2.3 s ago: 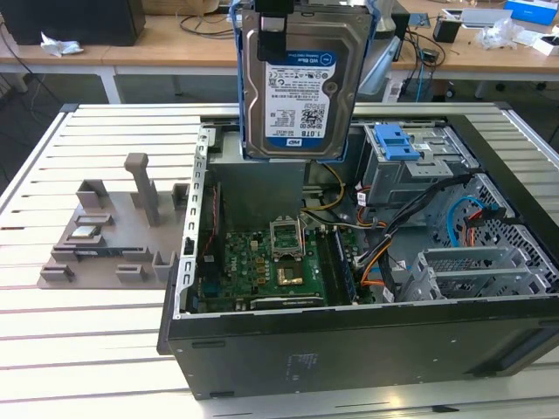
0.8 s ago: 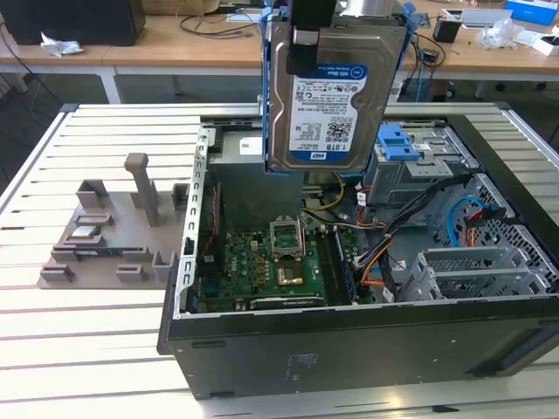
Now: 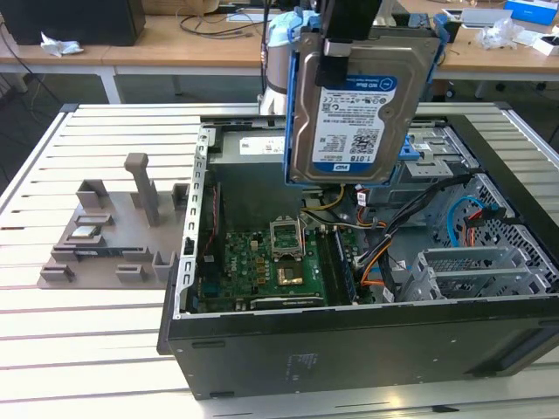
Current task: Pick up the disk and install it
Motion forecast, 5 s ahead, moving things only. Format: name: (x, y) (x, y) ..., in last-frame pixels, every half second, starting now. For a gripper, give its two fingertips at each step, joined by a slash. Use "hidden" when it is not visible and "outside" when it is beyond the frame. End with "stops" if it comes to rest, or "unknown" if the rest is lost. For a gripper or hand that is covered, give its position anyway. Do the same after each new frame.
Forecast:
hard disk in blue caddy: (357, 106) (377, 105) (395, 105) (409, 105) (423, 105) (437, 105) (449, 105) (462, 105) (475, 106) (486, 108) (498, 111)
black two-finger gripper: (330, 86)/(328, 71) (353, 86)/(350, 71) (372, 86)/(369, 71) (389, 86)/(384, 71) (405, 87)/(400, 72) (421, 87)/(416, 72) (435, 88)/(430, 73) (450, 88)/(443, 73) (464, 89)/(457, 74) (479, 91)/(471, 77) (493, 94)/(485, 79)

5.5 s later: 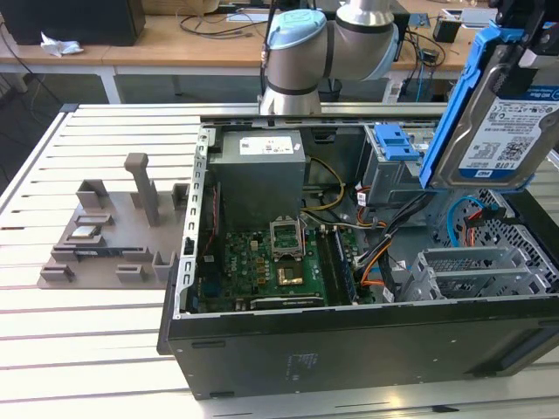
hard disk in blue caddy: (509, 113) (524, 129) (537, 137) (548, 141) (554, 149) (556, 158) (544, 169) (541, 171) (536, 177) (530, 184) (527, 187)
black two-finger gripper: (507, 96)/(499, 81) (527, 114)/(518, 99) (544, 123)/(535, 107) (555, 127)/(552, 112) (557, 135)/(557, 119) (557, 146)/(557, 130) (553, 160)/(542, 143) (549, 162)/(539, 146) (542, 168)/(533, 152) (535, 176)/(525, 160) (530, 180)/(521, 164)

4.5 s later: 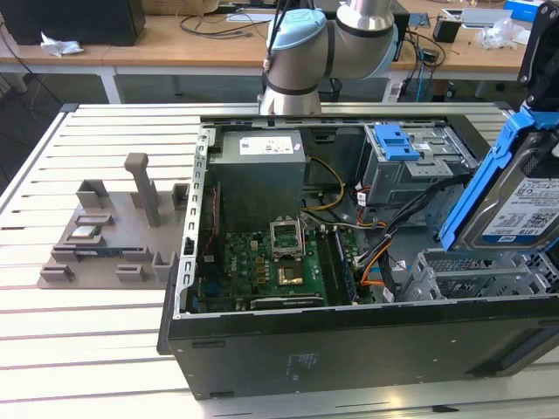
hard disk in blue caddy: (530, 184) (527, 187) (525, 189) (525, 189) (521, 196) (516, 203) (513, 208) (509, 213) (505, 217) (496, 230) (463, 276)
black two-finger gripper: (535, 176)/(525, 160) (530, 180)/(521, 164) (527, 182)/(518, 166) (527, 182)/(518, 166) (522, 189)/(513, 172) (516, 196)/(508, 180) (512, 201)/(503, 185) (507, 206)/(499, 190) (502, 211)/(495, 196) (499, 217)/(490, 198) (500, 222)/(480, 186)

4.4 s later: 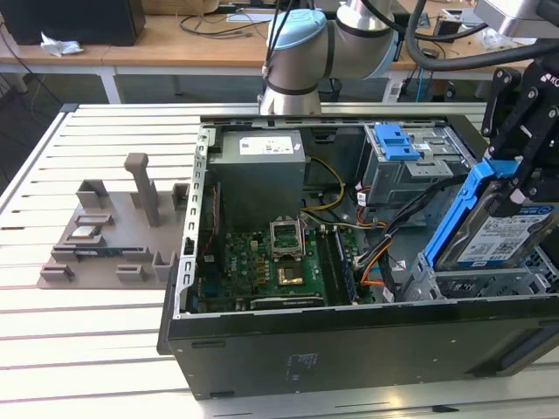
hard disk in blue caddy: (502, 221) (469, 267) (463, 276) stops
black two-finger gripper: (499, 216)/(492, 200) (500, 221)/(482, 188) (496, 212)/(486, 193) (495, 205)/(492, 199) (499, 204)/(496, 197) (508, 204)/(505, 198) (518, 205)/(514, 199) (528, 206)/(524, 200) stops

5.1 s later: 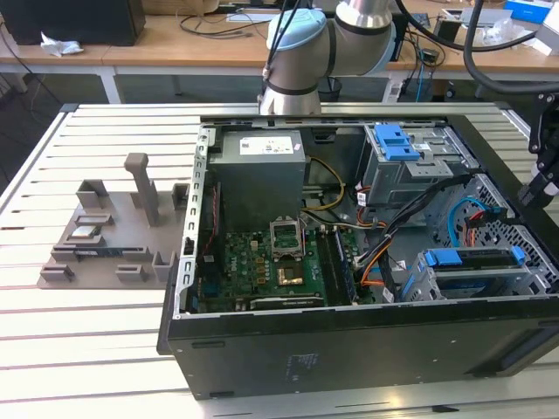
black two-finger gripper: (530, 206)/(526, 200) (523, 196)/(519, 190) (519, 192)/(515, 186) (516, 190)/(512, 184) (510, 189)/(507, 183) (509, 191)/(505, 184) (511, 196)/(503, 182) (510, 203)/(500, 185) (507, 212)/(497, 193) (505, 218)/(495, 201) (502, 220)/(495, 207)

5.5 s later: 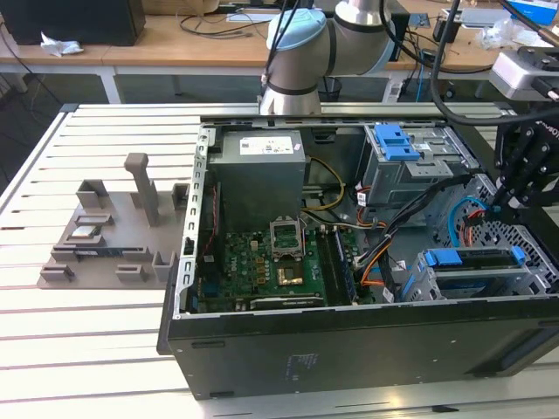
black two-finger gripper: (500, 222)/(495, 214) (502, 228)/(498, 220) (502, 243)/(498, 236) (498, 251)/(494, 244) (495, 256)/(491, 249) stops

